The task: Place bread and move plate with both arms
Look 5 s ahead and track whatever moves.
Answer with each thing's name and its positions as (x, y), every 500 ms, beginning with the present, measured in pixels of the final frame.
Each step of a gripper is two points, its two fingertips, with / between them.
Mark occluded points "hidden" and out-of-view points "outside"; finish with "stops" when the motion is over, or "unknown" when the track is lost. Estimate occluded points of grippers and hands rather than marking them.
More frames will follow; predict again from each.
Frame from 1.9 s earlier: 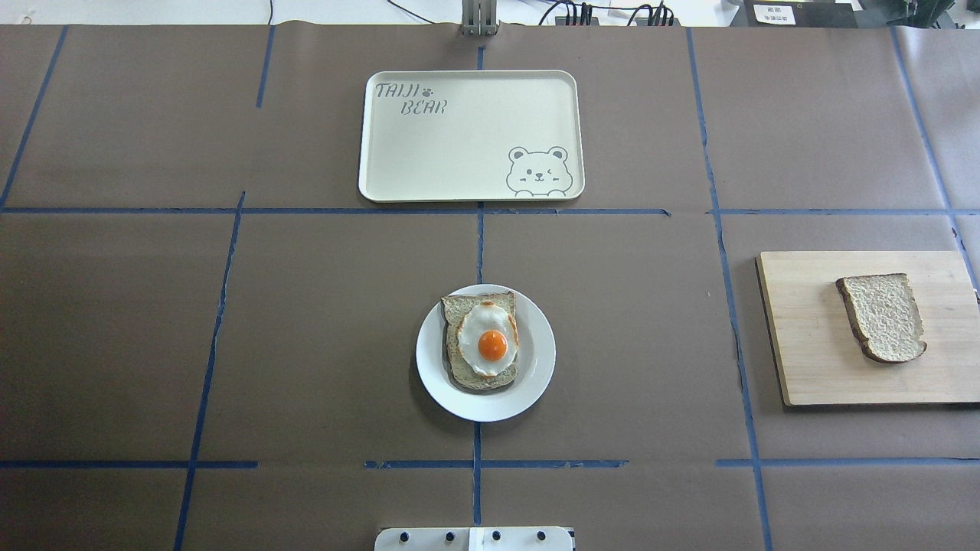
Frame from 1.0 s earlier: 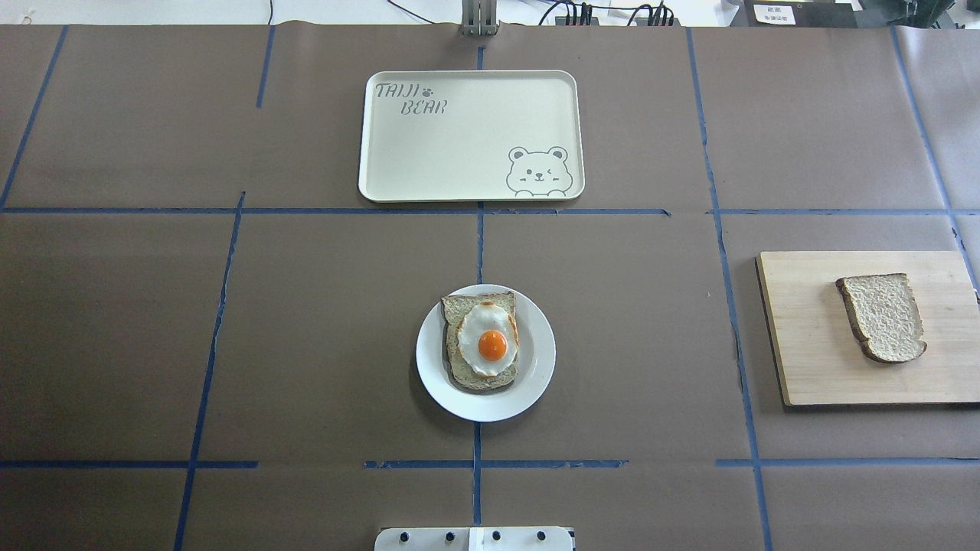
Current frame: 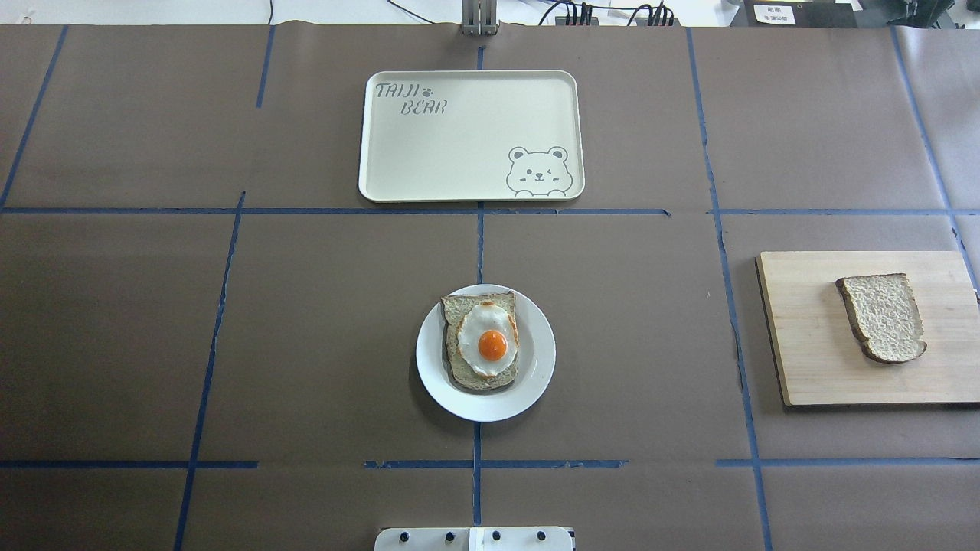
robot's right gripper: outside outside outside (964, 245)/outside (914, 276)/(965, 280) (902, 291)/(937, 293) (898, 302)/(925, 304) (906, 310)/(931, 311) (905, 313)/(930, 314) (900, 318)/(924, 318) (906, 317)/(919, 318)

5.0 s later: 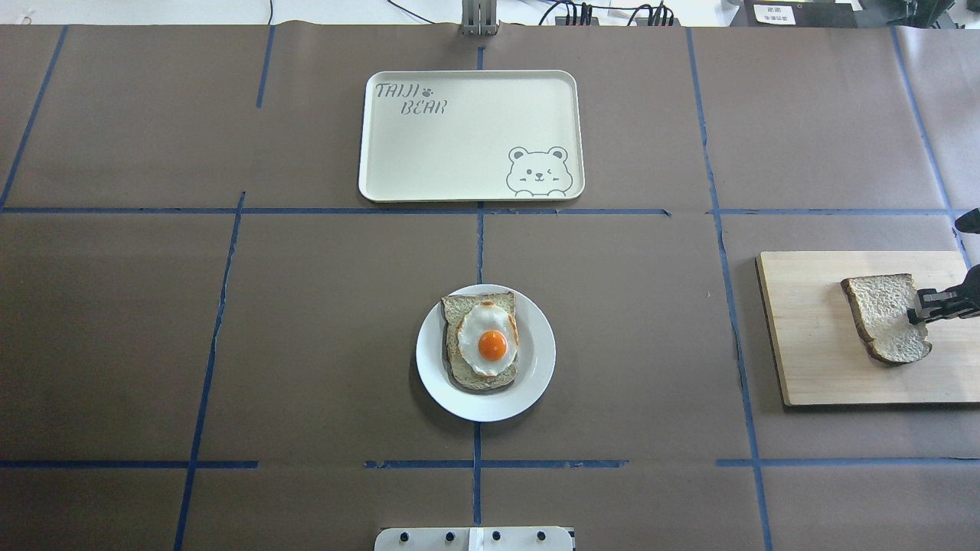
plain bread slice: (888, 318) (887, 316) (870, 299) (822, 273) (668, 281) (513, 290) (476, 306) (481, 325) (486, 340) stops
robot's right gripper: (905, 318)/(919, 318) (912, 315)/(915, 315) (905, 299)/(907, 299) (881, 251)/(883, 251) (703, 199)/(705, 200) (530, 263)/(532, 264) (495, 333)/(497, 333) (507, 340)/(509, 341) (516, 343)/(519, 343) (505, 334)/(532, 341) (524, 293)/(579, 309)

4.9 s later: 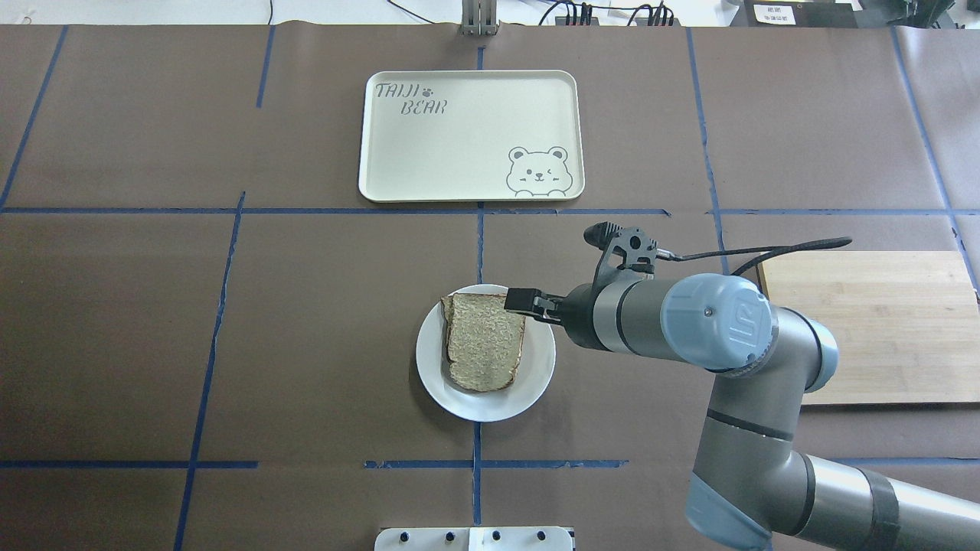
robot's left gripper: outside outside (43, 200)/(89, 187) (164, 228)/(204, 202) (262, 276)/(295, 242) (340, 318)/(367, 289) (392, 357)/(416, 334) (408, 369)/(427, 353) (417, 367)/(436, 352) (423, 369)/(441, 353) (428, 367)/(445, 354)
robot's right gripper: (511, 306)/(563, 322) (579, 266)/(640, 273) (695, 235)/(759, 228) (829, 226)/(890, 211) (911, 226)/(970, 217) (937, 223)/outside (974, 222)/outside stops

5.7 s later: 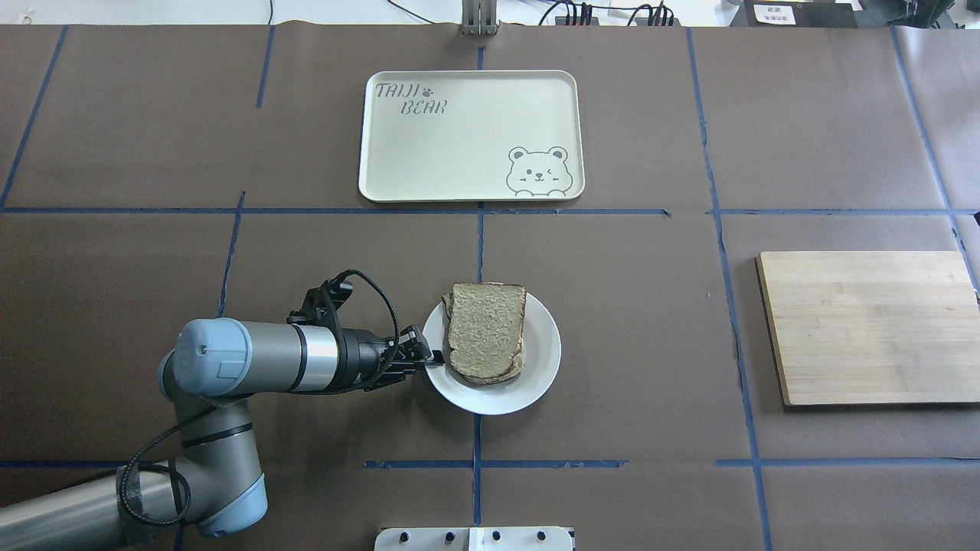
plain bread slice: (487, 329) (498, 327) (511, 312) (516, 257) (498, 167) (480, 112) (473, 112) (466, 113) stops
white round plate: (492, 349) (499, 349) (512, 336) (522, 282) (509, 189) (492, 133) (484, 132) (476, 131) stops
bread slice with fried egg: (484, 337) (493, 337) (505, 324) (512, 270) (496, 179) (479, 124) (472, 123) (466, 123) stops
robot's left gripper: (437, 364)/(443, 359) (448, 360)/(450, 358) (460, 354)/(461, 352) (475, 300)/(476, 298) (467, 210)/(468, 207) (460, 155)/(461, 153) (454, 154)/(455, 151) (442, 150)/(447, 138) (349, 153)/(373, 109) (159, 119)/(195, 83) outside/(15, 65)

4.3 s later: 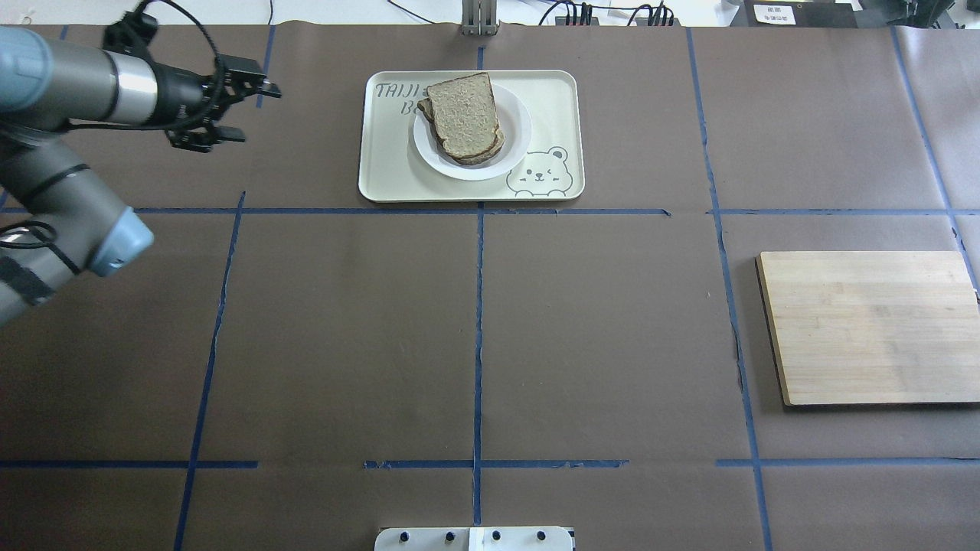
robot's left gripper: (246, 135)/(278, 94) (35, 97)/(79, 73) outside outside outside outside outside outside outside stops

